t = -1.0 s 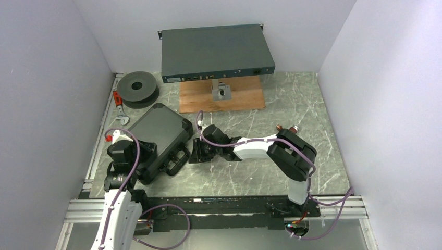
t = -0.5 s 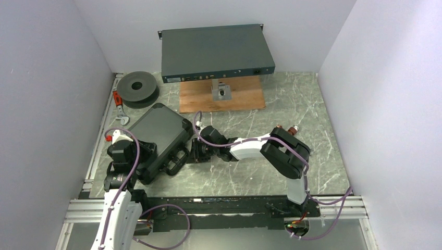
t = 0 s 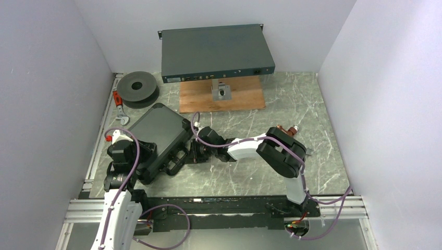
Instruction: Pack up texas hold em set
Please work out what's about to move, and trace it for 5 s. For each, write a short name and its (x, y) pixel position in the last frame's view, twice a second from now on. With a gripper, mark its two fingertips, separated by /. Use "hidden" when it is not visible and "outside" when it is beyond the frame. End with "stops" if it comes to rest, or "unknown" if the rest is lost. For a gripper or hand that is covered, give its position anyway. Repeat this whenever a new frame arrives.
robot's right gripper: (185, 163)/(186, 163) (184, 163)/(184, 163) (181, 163)/(181, 163) (178, 162)/(178, 162) (170, 158)/(170, 158) (170, 159)/(170, 159) (171, 159)/(171, 159) (177, 157)/(177, 157) (178, 155)/(178, 155) (179, 155)/(179, 155) (176, 159)/(176, 159)

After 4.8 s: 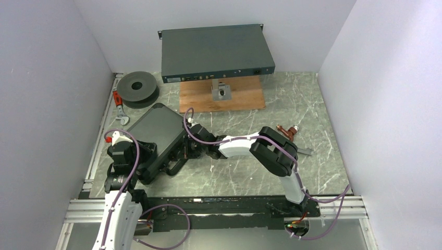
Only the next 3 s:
robot's left gripper: (155, 145)/(155, 145) (155, 145)/(155, 145) (154, 144)/(154, 144) (154, 145)/(154, 145) (146, 145)/(148, 142) (124, 143)/(143, 134) (124, 141)/(146, 137)
robot's right gripper: (178, 158)/(178, 158) (176, 159)/(176, 159) (172, 159)/(172, 159) (174, 158)/(174, 158) (182, 156)/(183, 156) (185, 144)/(198, 138) (199, 128)/(217, 119)

